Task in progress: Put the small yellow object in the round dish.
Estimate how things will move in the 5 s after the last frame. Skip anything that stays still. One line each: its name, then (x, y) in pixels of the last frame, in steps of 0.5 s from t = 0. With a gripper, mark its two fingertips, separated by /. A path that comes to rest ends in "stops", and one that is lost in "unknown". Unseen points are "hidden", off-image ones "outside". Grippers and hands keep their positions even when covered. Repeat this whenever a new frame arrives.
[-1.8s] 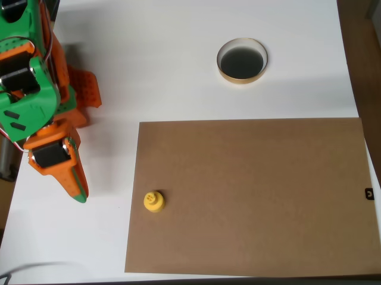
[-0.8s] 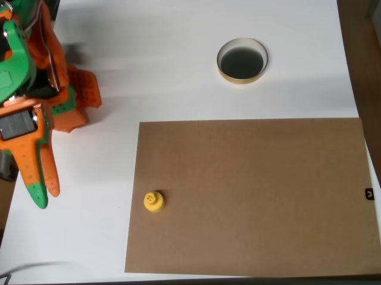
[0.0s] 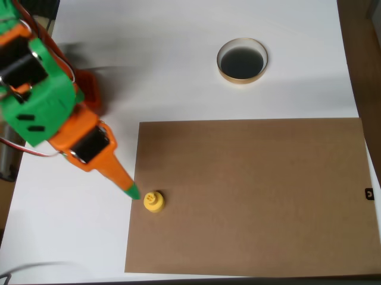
small yellow knobbed cylinder: (154, 201) (154, 201) (154, 201) (154, 201) (155, 205) (164, 191) (174, 140) (189, 105) (210, 72) (229, 52) (240, 42)
gripper: (116, 182)/(135, 198) (130, 192)/(153, 211) (145, 192)/(169, 211) (149, 197)/(166, 211) (151, 202)/(160, 210) (157, 189)/(167, 195) (168, 143)/(180, 143) (182, 111)/(194, 107) (203, 80)/(213, 74) (229, 44)/(240, 38) (237, 48)/(247, 42)

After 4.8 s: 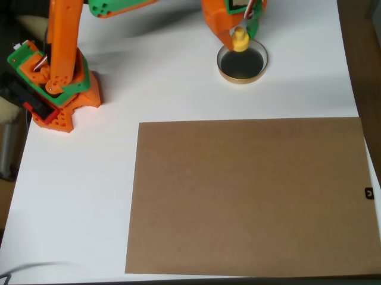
small yellow knobbed cylinder: (240, 40) (240, 46) (238, 60) stops
gripper: (234, 49)/(245, 43) (235, 55)/(244, 49) (228, 65)/(243, 58) (233, 59)/(259, 45) (210, 56)/(236, 38) (182, 107)/(214, 93) (153, 167)/(185, 168) (103, 206)/(114, 224) (75, 210)/(67, 236) (64, 204)/(53, 228) (81, 200)/(81, 200)

